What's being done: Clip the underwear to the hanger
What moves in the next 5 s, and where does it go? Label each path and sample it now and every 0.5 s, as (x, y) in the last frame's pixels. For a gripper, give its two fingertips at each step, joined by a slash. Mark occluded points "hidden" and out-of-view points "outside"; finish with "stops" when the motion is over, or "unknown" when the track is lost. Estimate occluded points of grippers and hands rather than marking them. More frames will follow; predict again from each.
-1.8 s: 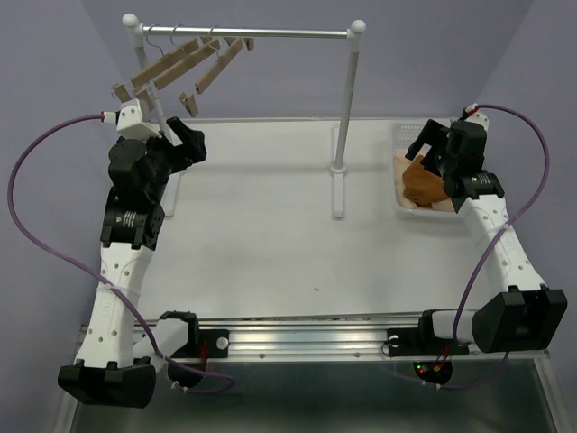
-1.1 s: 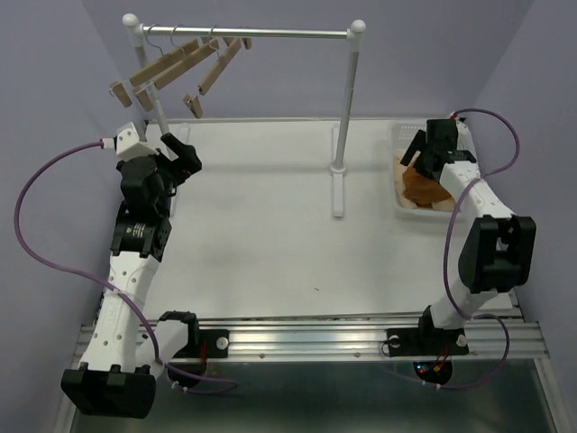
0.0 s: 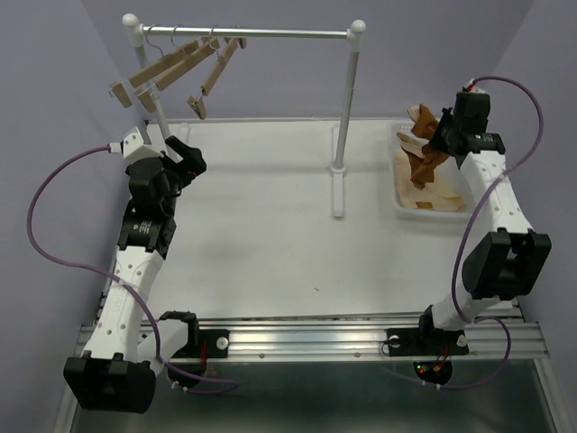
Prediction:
brown underwear with beige waistband: (426, 146) (370, 169) (320, 194) (305, 213) (305, 213) (305, 213) (305, 213) (304, 211) (317, 190) (334, 166) (322, 187)
wooden clip hanger: (220, 69) (220, 69) (221, 69) (221, 69) (221, 69) (221, 69) (221, 69) (221, 69) (228, 68) (238, 66) (251, 67)
robot's left gripper: (171, 167)/(198, 150) (189, 177)/(213, 161) (190, 192)/(212, 175) (197, 196)/(219, 179) (224, 210)/(246, 194) (244, 200)/(264, 184) (263, 200)/(269, 194) (263, 193)/(263, 193) (254, 161)/(254, 161) (279, 118)/(279, 118) (277, 146)/(278, 145)
robot's right gripper: (435, 142)/(435, 142) (343, 148)/(343, 148) (324, 175)/(325, 175) (291, 194)/(315, 189) (291, 225)/(317, 214) (281, 233)/(310, 229) (281, 232)/(309, 231) (301, 233)/(301, 233) (316, 223)/(316, 223) (353, 177)/(353, 177) (330, 219)/(332, 218)

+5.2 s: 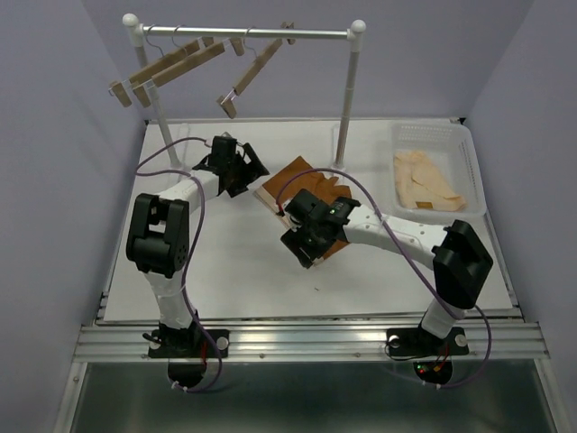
brown underwear with beige waistband: (310, 207) (311, 208) (311, 208) (308, 225) (307, 231) (307, 231) (307, 237) (307, 239) (307, 238) stops
robot's left gripper: (248, 187)/(268, 172) (247, 170)/(269, 156) (273, 197)/(295, 187) (277, 199)/(299, 188) (276, 198)/(298, 187) (272, 194)/(295, 186) (248, 216)/(274, 207) (215, 212)/(243, 200) (206, 196)/(236, 185) (205, 173)/(236, 163) (207, 143)/(240, 134)
robot's right gripper: (304, 262)/(319, 249) (304, 240)/(329, 228) (319, 255)/(344, 243) (299, 279)/(321, 263) (284, 271)/(307, 256) (305, 256)/(330, 249) (306, 267)/(330, 261) (283, 227)/(306, 218) (270, 207)/(293, 202) (280, 200)/(303, 198) (288, 199)/(310, 191)

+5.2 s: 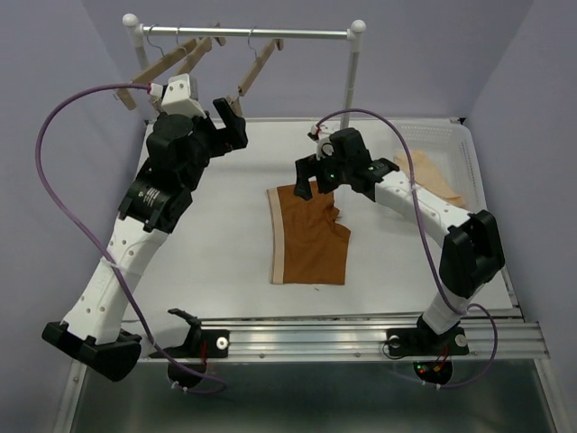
wooden clip hanger: (256, 69) (258, 69) (256, 68) (259, 67) (261, 67) (258, 65) (251, 79) (251, 117) (256, 151) (264, 165) (272, 167)
robot's left gripper: (208, 127)/(243, 120) (222, 83)/(259, 84) (240, 80)/(274, 86) (251, 79)/(258, 80) (255, 77)/(259, 78) (249, 72)/(254, 72) (245, 95)/(250, 95) (236, 122)/(240, 122) (249, 170)/(252, 169) (254, 183)/(256, 182) (261, 184)/(263, 183)
robot's right gripper: (294, 193)/(316, 182) (303, 201)/(326, 191) (304, 199)/(328, 187) (306, 197)/(329, 186) (306, 196)/(330, 184) (306, 196)/(330, 184) (305, 196)/(329, 185) (297, 205)/(318, 194) (292, 184)/(305, 175) (286, 172)/(288, 171) (276, 166)/(274, 165)

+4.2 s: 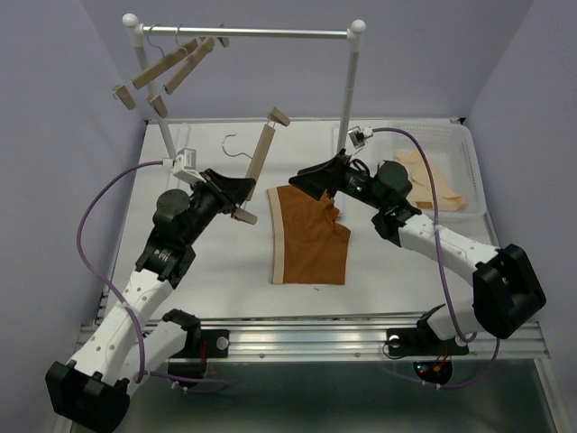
wooden clip hanger: (260, 163) (267, 165) (275, 168) (280, 168) (281, 167) (282, 168) (286, 167) stops
robot's left gripper: (250, 179)/(253, 179) (256, 183)/(258, 182) (264, 185)/(266, 184) (268, 185)/(270, 184) (261, 196)/(278, 191) (270, 220)/(284, 223) (270, 220)/(282, 225) (273, 222)/(282, 226) (275, 221)/(279, 223) (273, 222)/(277, 224) (275, 222)/(284, 227)
robot's right gripper: (290, 177)/(299, 170) (284, 168)/(285, 167) (272, 165)/(271, 164) (269, 165)/(269, 165) (273, 165)/(272, 165) (274, 166)/(274, 166) (278, 163)/(278, 164) stops

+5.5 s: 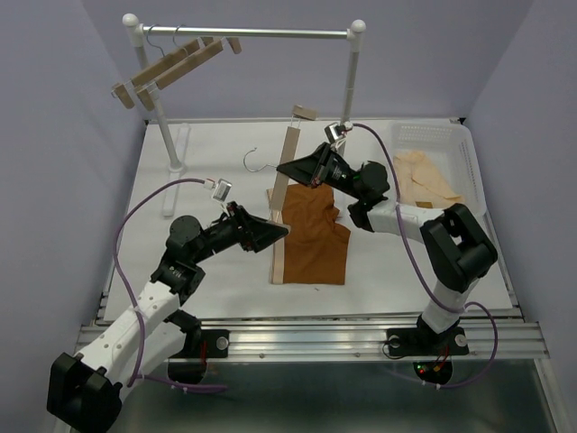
wooden clip hanger: (284, 169) (283, 168) (283, 168) (282, 168) (282, 170) (282, 171) (274, 170) (258, 173) (238, 181) (219, 191) (220, 199)
robot's left gripper: (278, 223)/(287, 229) (283, 227)/(287, 230) (284, 229)/(287, 231) (283, 227)/(288, 230) (282, 225)/(286, 227) (283, 225)/(286, 226) (280, 221)/(284, 222) (272, 216)/(276, 214) (260, 218)/(265, 214) (239, 228)/(244, 224) (238, 239)/(243, 235)
robot's right gripper: (279, 165)/(278, 165) (277, 164)/(277, 165) (277, 165)/(276, 166) (276, 166)/(275, 167) (276, 168)/(275, 168) (275, 169)/(275, 169) (275, 171)/(274, 174) (282, 183)/(291, 181) (302, 224)/(322, 212) (289, 281)/(303, 254) (275, 287)/(282, 261)

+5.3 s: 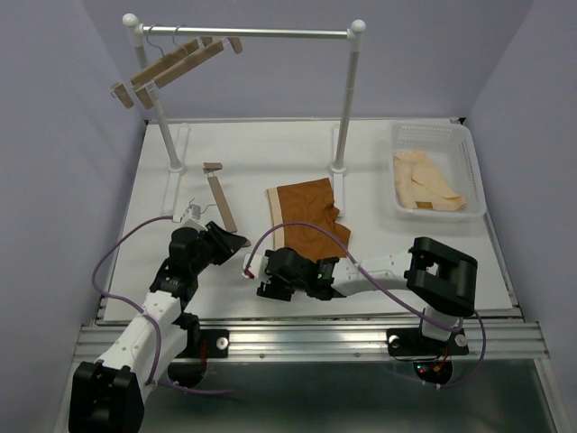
wooden clip hanger: (222, 204) (229, 209) (238, 216) (242, 222) (239, 222) (232, 220) (231, 220) (229, 220) stops
robot's left gripper: (239, 242)/(244, 238) (242, 245)/(247, 241) (250, 252)/(254, 248) (254, 257)/(258, 252) (255, 258)/(258, 252) (252, 250)/(254, 244) stops
robot's right gripper: (273, 287)/(277, 265) (271, 278)/(272, 275) (273, 265)/(273, 265) (270, 265)/(270, 265) (267, 262)/(267, 262) (267, 256)/(267, 256) (265, 253)/(265, 253) (265, 246)/(265, 246) (261, 247)/(261, 247) stops

